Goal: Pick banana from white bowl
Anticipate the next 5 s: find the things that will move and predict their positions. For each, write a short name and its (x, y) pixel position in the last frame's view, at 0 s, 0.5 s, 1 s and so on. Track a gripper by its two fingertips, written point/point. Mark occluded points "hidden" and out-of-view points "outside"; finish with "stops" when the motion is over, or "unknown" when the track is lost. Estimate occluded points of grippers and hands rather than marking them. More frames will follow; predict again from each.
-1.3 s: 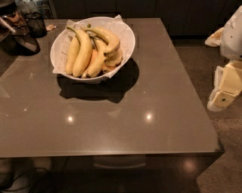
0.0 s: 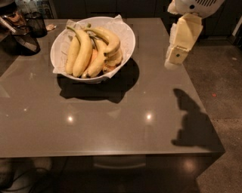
robot gripper: (170, 67)/(169, 11) (154, 59)/(156, 7) (137, 50)/(143, 3) (124, 45)/(136, 2) (112, 41)/(133, 6) (97, 35)/(126, 11) (90, 34)/(122, 17) (87, 36)/(120, 24) (87, 39)/(121, 30) (86, 41)/(119, 32) (88, 42)/(120, 34)

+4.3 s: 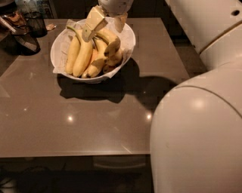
yellow banana: (107, 38) (107, 38) (107, 38) (107, 38) (107, 38) (105, 39) (99, 41) (97, 40) (95, 40) (91, 30) (87, 21)
robot gripper: (86, 40)/(119, 31) (87, 42)/(120, 33) (88, 44)/(121, 35) (90, 45)/(121, 37) (90, 47)/(121, 38) (97, 47)/(117, 40) (100, 46)/(110, 42) (98, 45)/(109, 42) (96, 45)/(107, 41) (93, 35)/(104, 32) (90, 27)/(101, 22)

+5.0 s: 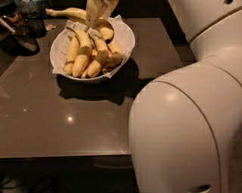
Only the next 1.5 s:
yellow banana: (87, 21) (84, 20) (80, 25) (76, 30)
robot gripper: (90, 27)/(101, 22) (87, 26)/(98, 21) (83, 30)/(94, 26) (80, 35)/(91, 31)

